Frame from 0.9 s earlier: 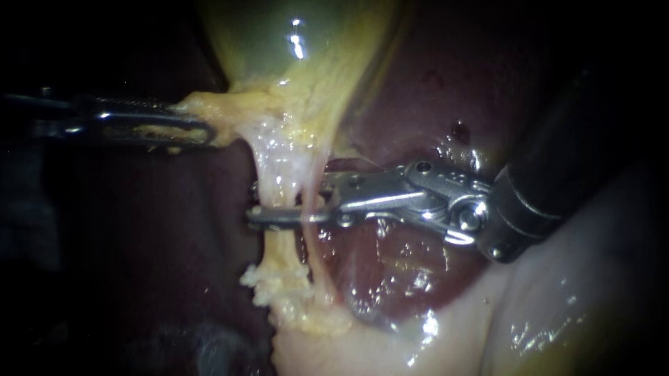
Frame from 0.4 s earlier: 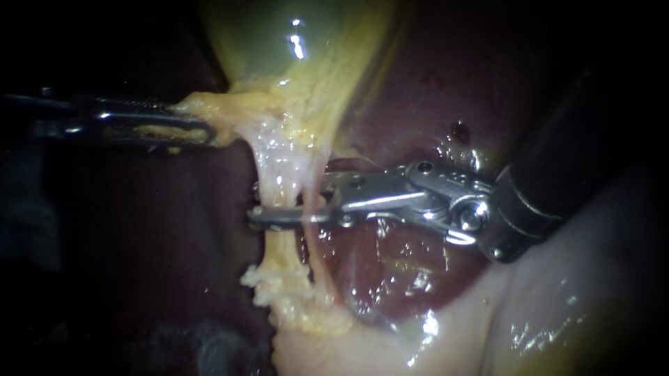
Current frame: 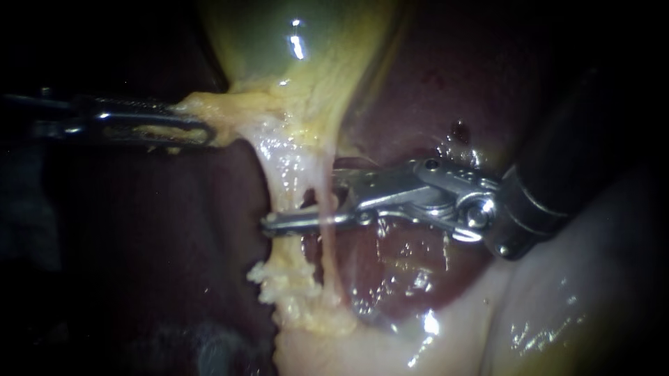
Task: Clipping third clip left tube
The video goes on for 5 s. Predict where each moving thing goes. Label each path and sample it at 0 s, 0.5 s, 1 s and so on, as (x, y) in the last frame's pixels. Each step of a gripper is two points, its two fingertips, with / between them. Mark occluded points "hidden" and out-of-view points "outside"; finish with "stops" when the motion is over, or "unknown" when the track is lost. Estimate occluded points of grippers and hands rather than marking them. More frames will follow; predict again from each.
white surgical clip: (304, 201) (351, 192) (383, 181) (365, 203) (342, 215) (323, 213) (307, 209) (292, 204) (281, 199) (274, 194) (267, 188)
thick pale yellow duct: (287, 221) (285, 220) (280, 219) (280, 219) (280, 219) (278, 219) (277, 219) (275, 218) (275, 217) stops
right gripper: (271, 187)/(262, 225) (319, 171)/(313, 220) (347, 162)/(344, 207) (329, 183)/(324, 234) (308, 194)/(303, 245) (291, 194)/(284, 240) (277, 191)/(268, 234) (263, 189)/(251, 227) (251, 185)/(240, 221) (240, 179)/(232, 215) (229, 173)/(222, 210)

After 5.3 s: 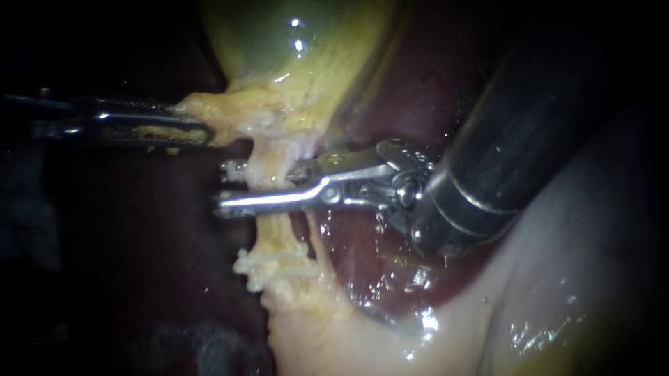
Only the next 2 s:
right gripper: (224, 170)/(215, 207) (223, 175)/(215, 210) (218, 181)/(211, 212) (212, 186)/(208, 201) (220, 184)/(219, 195)

